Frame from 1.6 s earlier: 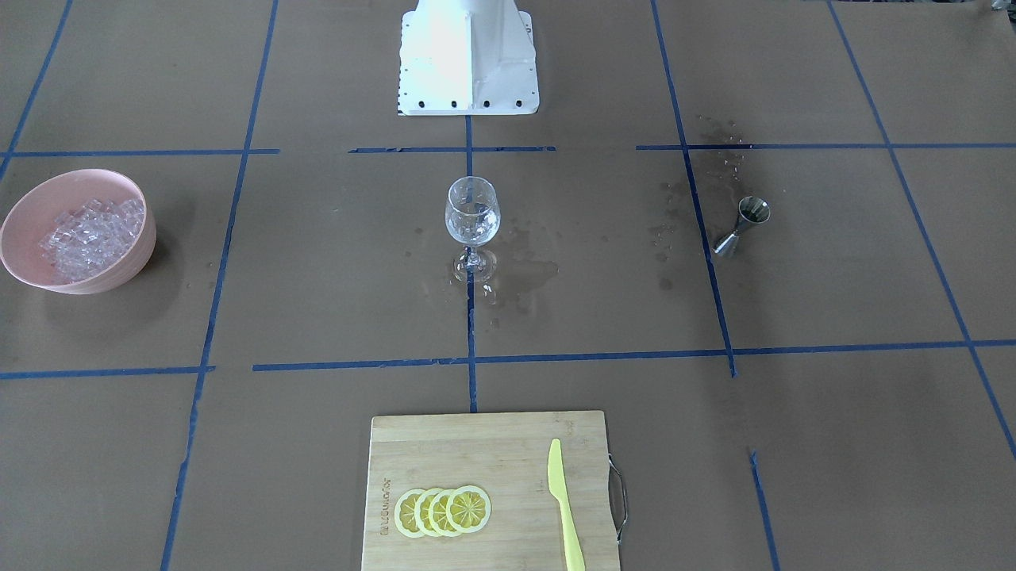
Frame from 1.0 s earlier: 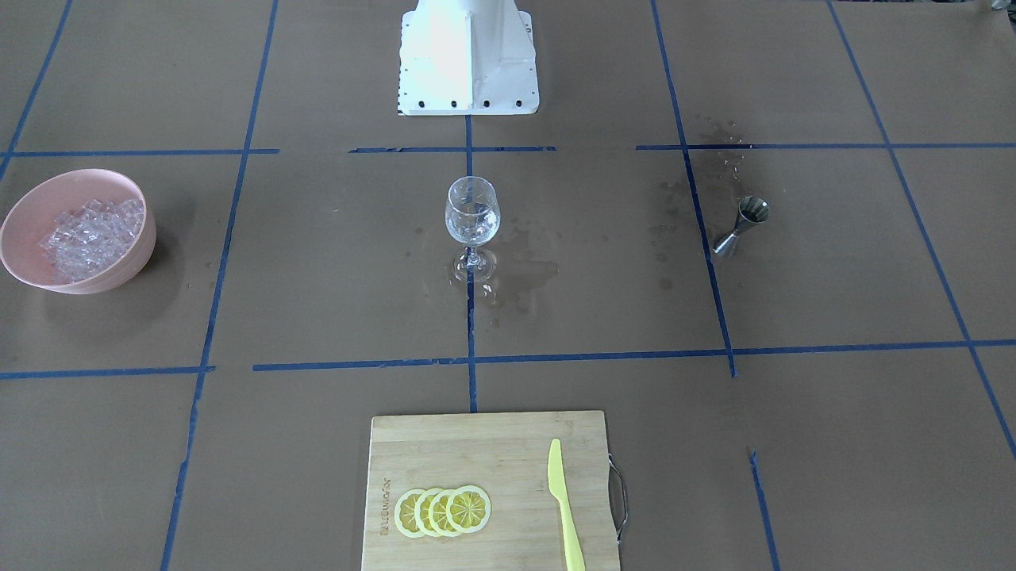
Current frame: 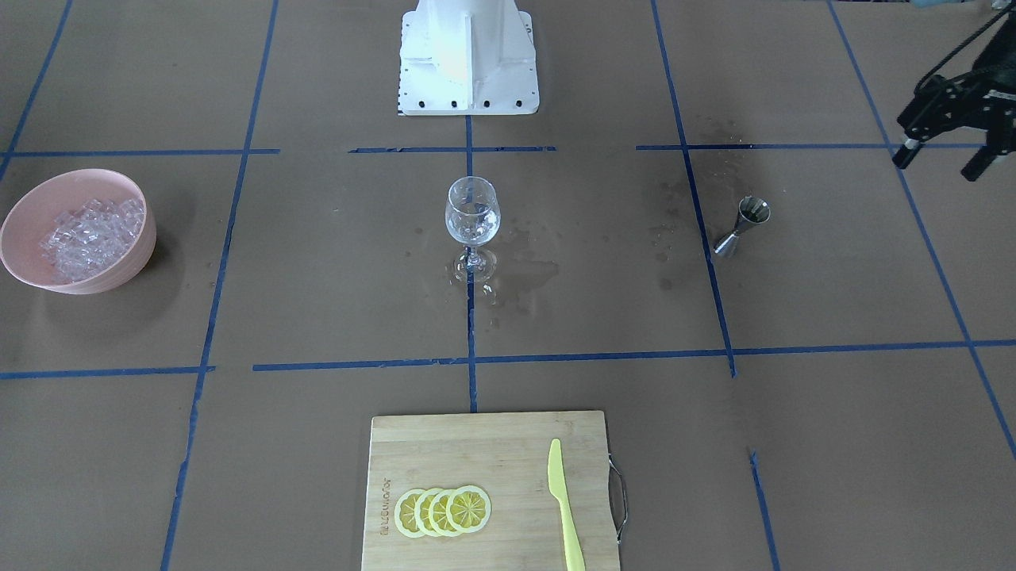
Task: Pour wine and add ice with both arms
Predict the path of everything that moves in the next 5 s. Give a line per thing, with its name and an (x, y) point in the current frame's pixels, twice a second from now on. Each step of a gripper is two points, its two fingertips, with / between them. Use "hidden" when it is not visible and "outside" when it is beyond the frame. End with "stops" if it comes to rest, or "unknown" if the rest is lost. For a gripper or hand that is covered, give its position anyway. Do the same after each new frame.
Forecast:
robot's left gripper: (967, 178)/(902, 166) (856, 161)/(800, 154) (794, 159)/(744, 157) (783, 168)/(735, 170) (781, 187)/(733, 190) (771, 203)/(721, 208) (771, 216)/(720, 223) (768, 221)/(719, 228) (752, 227)/(707, 233) (756, 229)/(712, 235) (754, 232)/(715, 237)

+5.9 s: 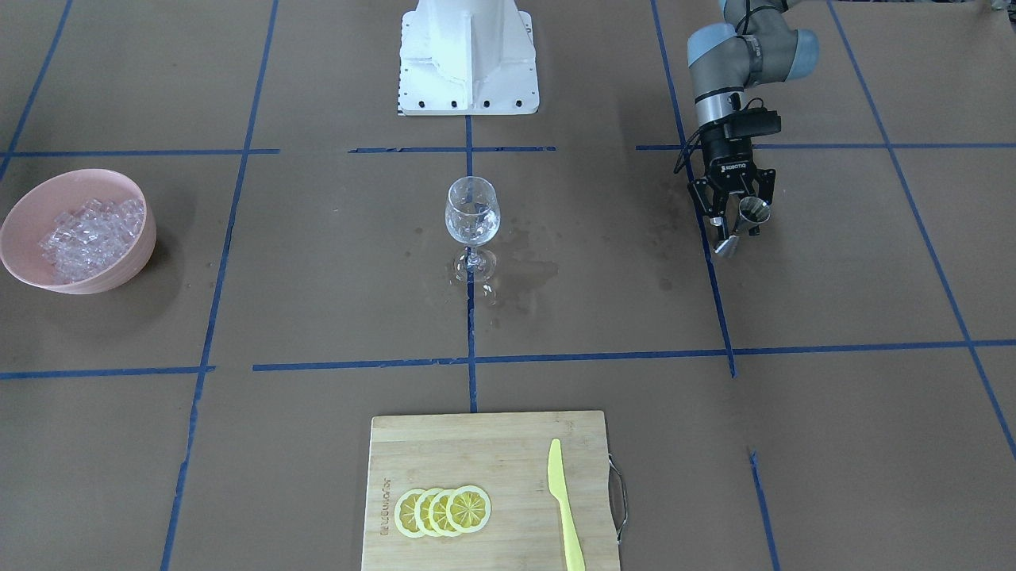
steel jigger: (741, 227) (744, 224) (747, 222) (750, 218) (751, 207) (718, 197) (682, 188) (632, 180) (571, 175) (551, 176) (538, 178)
robot's left gripper: (755, 236)/(725, 240) (750, 241)/(738, 243) (754, 240)/(742, 242) (752, 235)/(740, 236) (754, 225)/(741, 226) (762, 216)/(746, 217) (715, 209)/(699, 208) (632, 199)/(615, 197) (580, 196)/(563, 195) (561, 197)/(546, 197) (545, 196)/(531, 196)

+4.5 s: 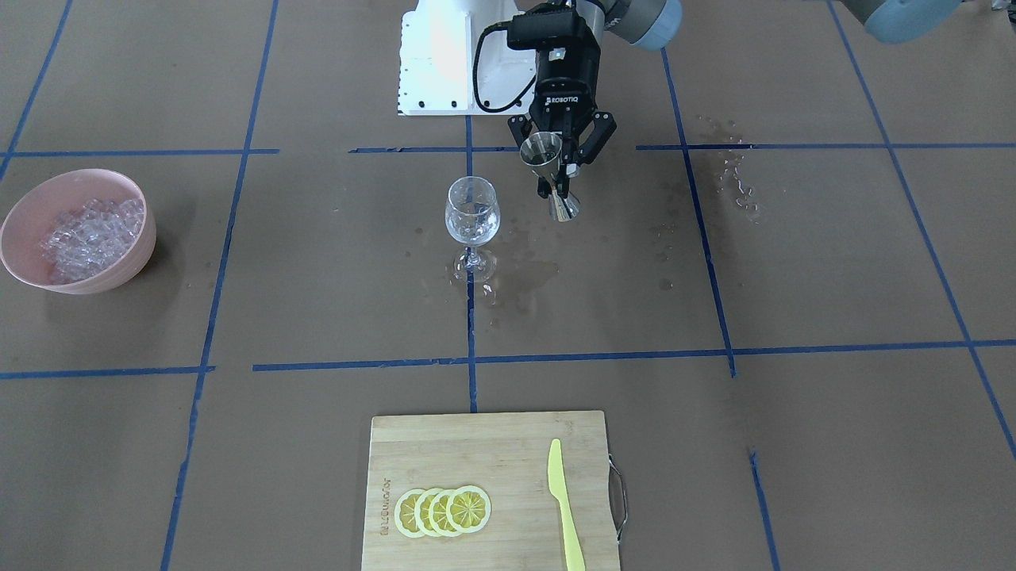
steel jigger: (551, 176) (538, 178) (525, 179) (523, 180) (520, 180) (518, 181) (523, 182) (527, 183) (535, 184) (566, 187) (598, 189)
robot's left gripper: (561, 197)/(546, 197) (545, 196)/(531, 196) (535, 199)/(523, 199) (524, 198)/(514, 200) (519, 196)/(514, 199) (522, 197)/(519, 200) (531, 202)/(531, 206) (539, 200)/(541, 205) (537, 196)/(539, 201) (538, 187)/(536, 192) (565, 193)/(560, 198)
robot's right gripper: outside outside (8, 199)/outside (13, 196)/outside (15, 196)/outside (18, 196)/outside (23, 197)/outside stops

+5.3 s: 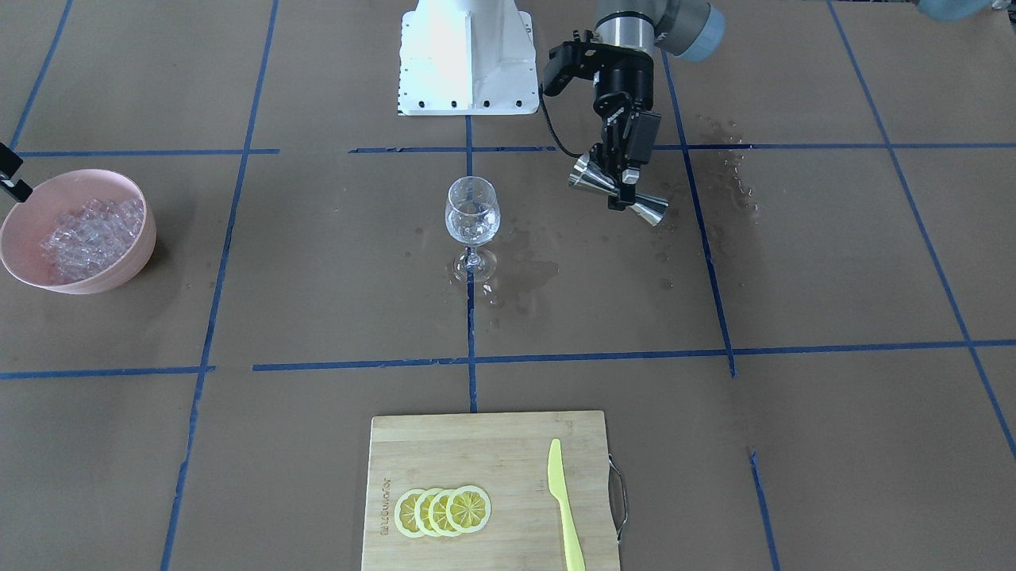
steel jigger: (618, 190) (706, 189) (787, 187) (779, 189) (771, 190) (775, 191) (780, 193) stops
robot's left gripper: (624, 205)/(616, 209) (757, 200)/(745, 204) (799, 202)/(785, 205) (783, 208)/(768, 207) (770, 209)/(757, 207) (779, 208)/(766, 206) (786, 210)/(772, 208) stops
robot's right gripper: (28, 197)/outside (28, 198)/outside (27, 198)/outside (27, 198)/outside (28, 200)/outside (52, 203)/outside (89, 207)/(28, 206) (110, 205)/(47, 212) (113, 212)/(55, 226) (106, 217)/(59, 230) (103, 220)/(61, 232)

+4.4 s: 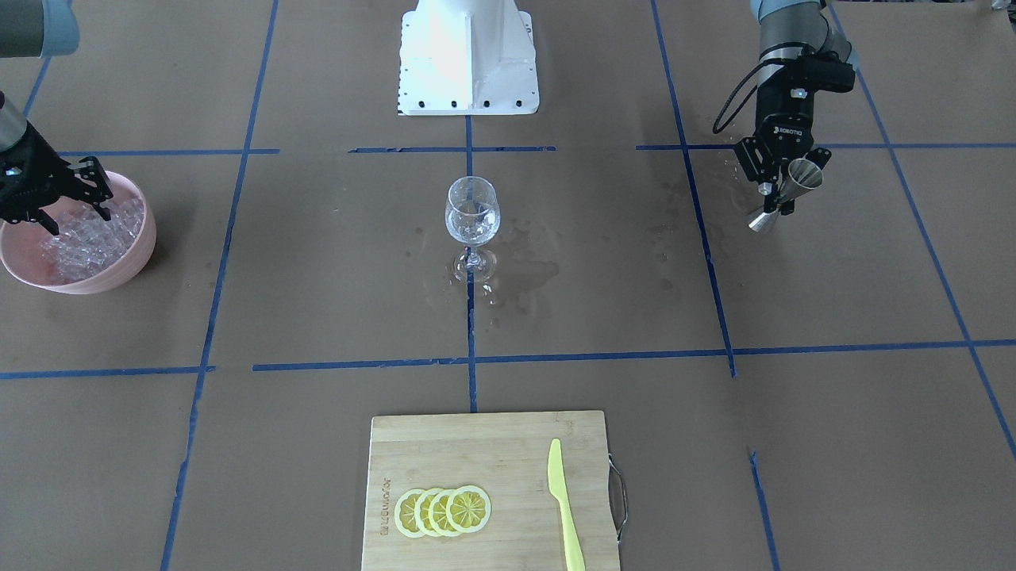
steel jigger: (784, 195) (784, 197) (784, 198) (784, 198) (786, 205) (789, 215) (787, 222) (780, 228) (767, 231) (751, 233) (748, 234)
clear ice cube: (81, 230) (81, 230) (81, 230) (81, 230) (68, 226) (50, 220) (41, 211) (40, 199) (45, 194) (54, 194) (110, 189)
robot's left gripper: (786, 214)/(772, 212) (786, 215)/(772, 214) (786, 217)/(773, 215) (786, 216)/(773, 215) (784, 219)/(771, 217) (788, 230)/(776, 229) (790, 242)/(778, 241) (782, 245)/(770, 245) (763, 247)/(751, 247) (754, 248)/(742, 248) (757, 248)/(737, 247)
robot's right gripper: (109, 215)/(59, 229) (103, 219)/(61, 231) (102, 221)/(64, 232) (93, 224)/(77, 229) (78, 223)/(61, 228) (58, 217)/(41, 222) (51, 203)/(34, 208) (53, 189)/(36, 195) (62, 186)/(45, 191) (69, 187)/(53, 192) (95, 186)/(80, 191)

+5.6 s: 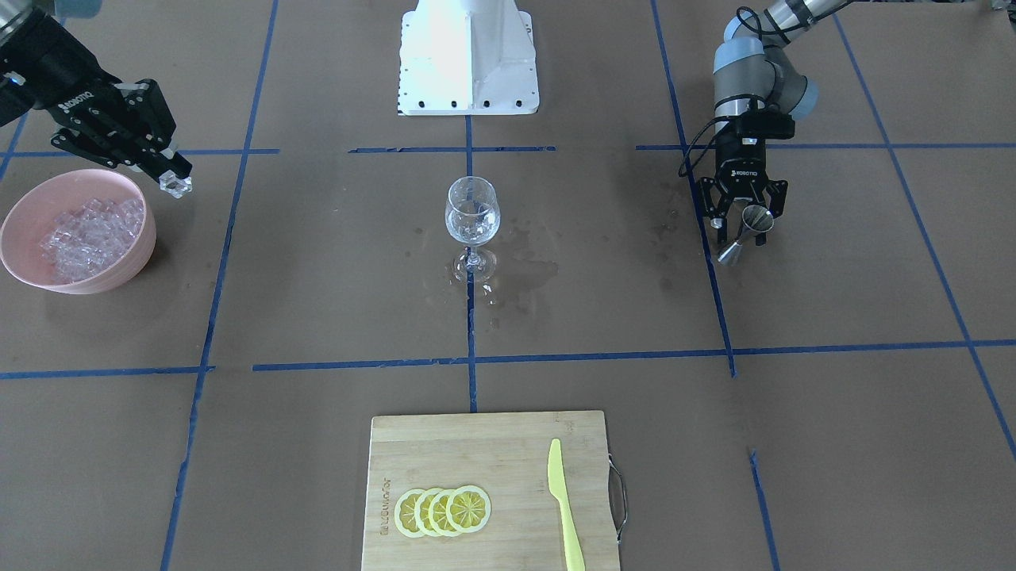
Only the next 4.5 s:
clear ice cube: (176, 184) (246, 177) (306, 171) (352, 167) (407, 166) (436, 177) (451, 193) (466, 210) (472, 217) (472, 218)
robot's left gripper: (757, 245)/(726, 244) (764, 238)/(710, 233) (777, 219)/(725, 210) (762, 195)/(712, 182) (748, 154)/(697, 141) (743, 130)/(691, 118) (748, 116)/(694, 105) (753, 114)/(699, 104) (766, 109)/(709, 98) (825, 121)/(759, 111)
robot's right gripper: (189, 175)/(175, 181) (266, 170)/(251, 176) (315, 160)/(300, 167) (357, 158)/(342, 164) (422, 156)/(407, 162) (457, 166)/(441, 171) (464, 165)/(448, 170) (481, 170)/(452, 177) (481, 155)/(421, 169) (401, 173)/(336, 184)

